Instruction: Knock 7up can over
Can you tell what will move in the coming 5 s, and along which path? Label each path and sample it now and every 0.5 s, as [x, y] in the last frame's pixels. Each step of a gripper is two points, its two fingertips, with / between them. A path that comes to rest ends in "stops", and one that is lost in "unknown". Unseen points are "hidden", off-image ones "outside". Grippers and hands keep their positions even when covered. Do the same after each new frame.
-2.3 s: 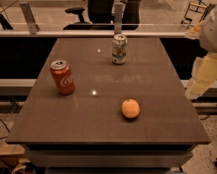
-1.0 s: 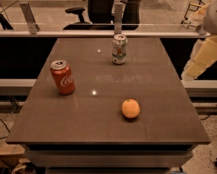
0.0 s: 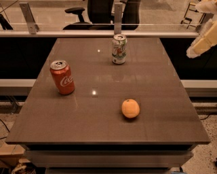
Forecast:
robot gripper with yellow fingers: [190, 54]/[197, 7] [183, 55]/[192, 12] [176, 58]/[185, 19] [167, 61]/[178, 24] [158, 61]/[172, 27] [150, 60]/[170, 28] [145, 60]/[167, 30] [141, 60]/[164, 32] [139, 58]/[161, 33] [137, 56]/[158, 34] [130, 56]/[150, 35]

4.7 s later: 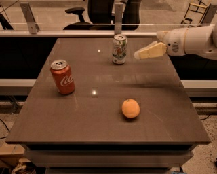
robot gripper with yellow fingers: [136, 55]/[157, 34] [128, 57]/[147, 36] [122, 57]/[141, 36] [119, 57]/[137, 35] [116, 56]/[133, 34] [111, 54]/[128, 33] [107, 52]/[122, 33] [107, 47]/[116, 35] [107, 46]/[115, 35] [107, 45]/[115, 35] [109, 44]/[116, 34]

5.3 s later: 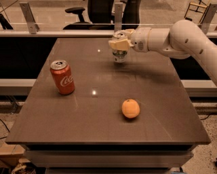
white and green 7up can: [120, 47] [126, 44] [131, 40] [136, 38] [137, 40] [137, 49] [136, 57] [137, 63] [137, 68] [137, 70] [137, 71]
robot gripper with yellow fingers: [110, 43]/[117, 33] [115, 41]/[122, 30] [120, 36]/[126, 26] [124, 35]/[128, 26] [124, 39]/[127, 29] [123, 48]/[126, 38] [123, 57]/[126, 46] [123, 64]/[126, 53] [124, 72]/[126, 60] [124, 75]/[127, 64] [124, 76]/[126, 65]

